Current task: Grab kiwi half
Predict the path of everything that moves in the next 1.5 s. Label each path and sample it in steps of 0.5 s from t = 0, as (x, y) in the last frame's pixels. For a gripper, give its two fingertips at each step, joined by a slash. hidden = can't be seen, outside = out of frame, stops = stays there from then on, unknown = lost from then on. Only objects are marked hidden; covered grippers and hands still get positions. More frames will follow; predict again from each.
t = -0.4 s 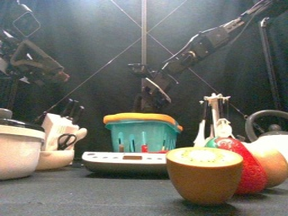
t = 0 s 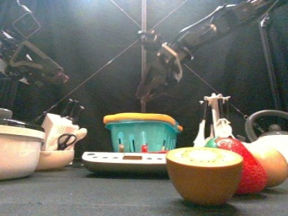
right gripper: (137, 96)/(144, 101) (158, 87)/(164, 92) (167, 133)/(201, 135) (176, 165)/(223, 180)

